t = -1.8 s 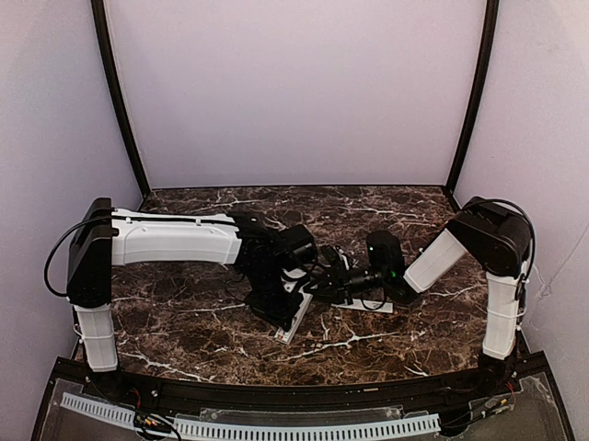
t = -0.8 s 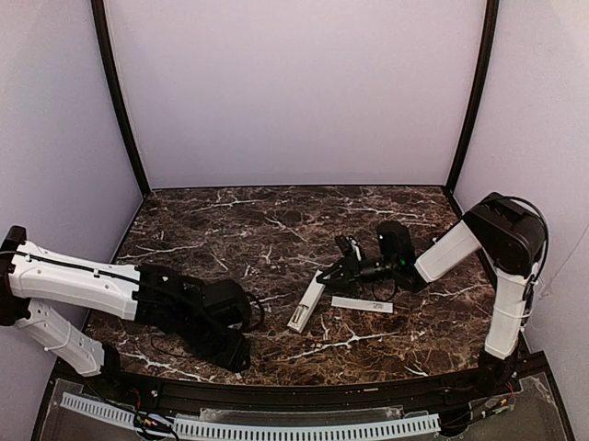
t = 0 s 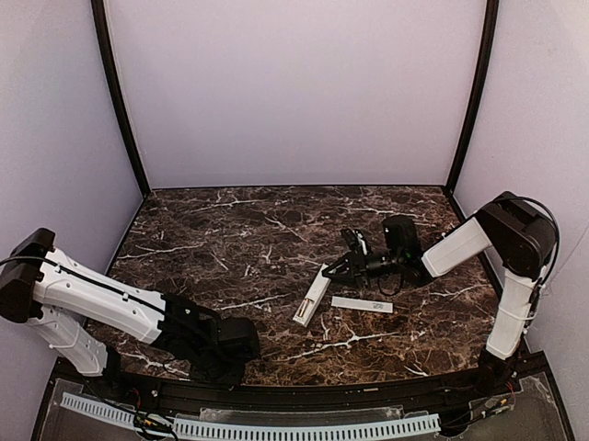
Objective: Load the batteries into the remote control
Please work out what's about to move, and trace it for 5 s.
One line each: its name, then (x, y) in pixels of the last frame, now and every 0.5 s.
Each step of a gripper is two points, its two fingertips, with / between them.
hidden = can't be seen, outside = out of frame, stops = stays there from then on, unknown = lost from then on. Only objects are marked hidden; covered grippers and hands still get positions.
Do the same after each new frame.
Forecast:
white remote control: (313, 295) (312, 295) (303, 304) (299, 308) (297, 310) (294, 312) stops
left gripper: (226, 386)/(234, 384) (270, 326)/(277, 323) (283, 325)/(289, 322) (286, 326)/(291, 323) (283, 327)/(289, 324) (282, 327)/(288, 324) (281, 327)/(286, 324) (280, 327)/(285, 324) (282, 324)/(288, 322) (285, 325)/(291, 322) (286, 321)/(292, 318)
right gripper: (323, 270)/(326, 277) (322, 270)/(325, 277) (313, 279)/(316, 286) (308, 284)/(311, 290) (306, 285)/(309, 291) stops

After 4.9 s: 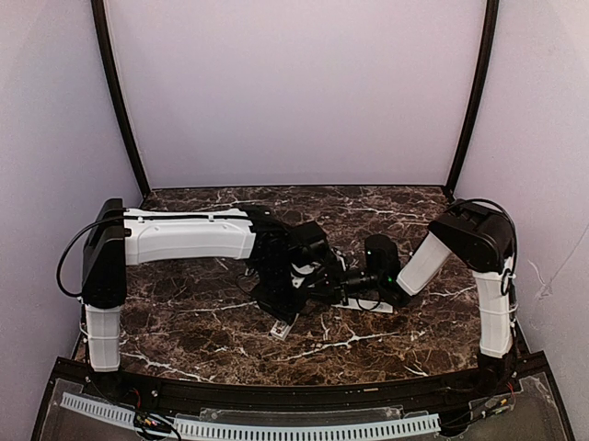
small battery: (283, 325) (287, 326) (292, 333) hidden hidden hidden hidden hidden (295, 332) stops
left gripper: (286, 324)/(292, 322) (281, 302)/(292, 296) (276, 324)/(283, 321) (277, 341)/(283, 337) (280, 350)/(286, 346) (283, 349)/(289, 346) (286, 348)/(292, 344) (288, 346)/(294, 342) (286, 335)/(292, 332) (281, 313)/(287, 308) (285, 321)/(291, 317)

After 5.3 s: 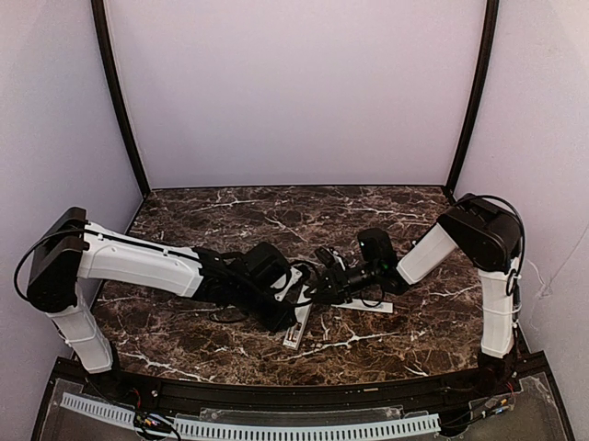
left gripper: (288, 328)/(294, 324) (291, 327)/(297, 324) (291, 327)/(296, 323) (286, 335)/(292, 332) (282, 344)/(288, 340) (278, 336)/(284, 332) (272, 328)/(278, 323) (275, 335)/(281, 331) (284, 339)/(289, 333) (290, 339)/(295, 334) (290, 340)/(295, 334)

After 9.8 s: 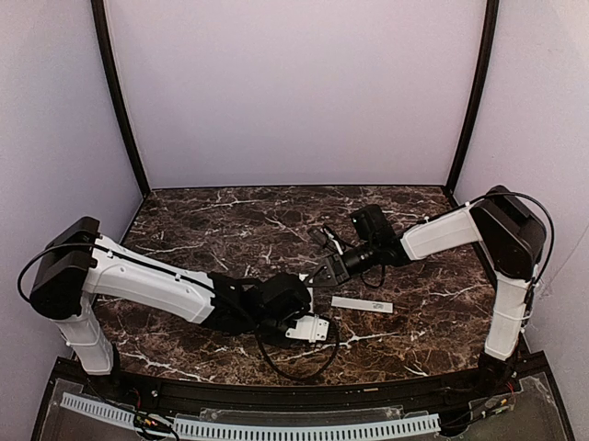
white remote control: (304, 308) (303, 308) (323, 290) (345, 270) (384, 251) (403, 246) (405, 248) (403, 251) (401, 254) (401, 254) (399, 258)
white battery cover: (362, 304) (362, 304) (362, 304) (362, 304) (362, 304) (362, 304) (359, 305) (354, 303) (350, 301) (350, 301) (334, 308)
small battery: hidden (304, 324) (321, 306) (341, 284) (376, 263) (394, 257) (396, 259) (394, 262) (393, 265) (393, 265) (390, 269)
left gripper: (300, 340)/(306, 336) (264, 324)/(270, 319) (277, 310)/(288, 303) (297, 303)/(314, 293) (323, 301)/(342, 293) (346, 311)/(358, 300) (348, 311)/(356, 301) (324, 317)/(332, 306) (324, 310)/(336, 300) (346, 308)/(352, 298) (330, 312)/(336, 304)
right gripper: (304, 281)/(306, 288) (302, 282)/(305, 288) (327, 265)/(329, 272) (355, 246)/(358, 252) (397, 230)/(400, 237) (417, 227)/(420, 233) (419, 229)/(422, 235) (416, 232)/(419, 238) (414, 233)/(418, 240) (414, 233)/(418, 240) (411, 238)/(414, 244)

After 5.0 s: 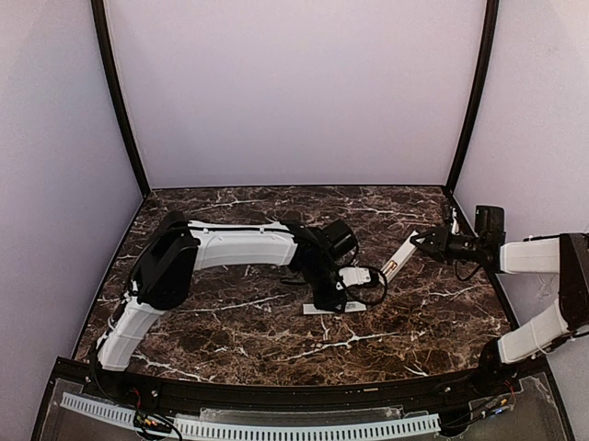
white remote control: (399, 258) (369, 279) (349, 291) (337, 298) (329, 303) (324, 305) (313, 315) (297, 331) (294, 332) stops
white battery cover: (334, 308) (275, 318) (250, 322) stops
small battery: (390, 269) (362, 292) (342, 304) (330, 311) hidden hidden hidden hidden hidden (274, 338) (274, 338)
left gripper: (330, 312)/(336, 304) (276, 321)/(280, 312) (253, 326)/(257, 316) (274, 327)/(285, 317) (298, 332)/(314, 321) (306, 333)/(320, 321) (293, 335)/(300, 324) (273, 342)/(278, 332) (252, 333)/(263, 324) (237, 329)/(253, 322) (246, 327)/(259, 320)
right gripper: (410, 238)/(414, 244) (380, 257)/(383, 263) (359, 268)/(363, 274) (348, 276)/(351, 281) (341, 281)/(345, 287) (339, 284)/(342, 291) (344, 280)/(347, 286) (355, 266)/(356, 272) (357, 243)/(358, 248) (358, 227)/(359, 231) (359, 234)/(360, 238)

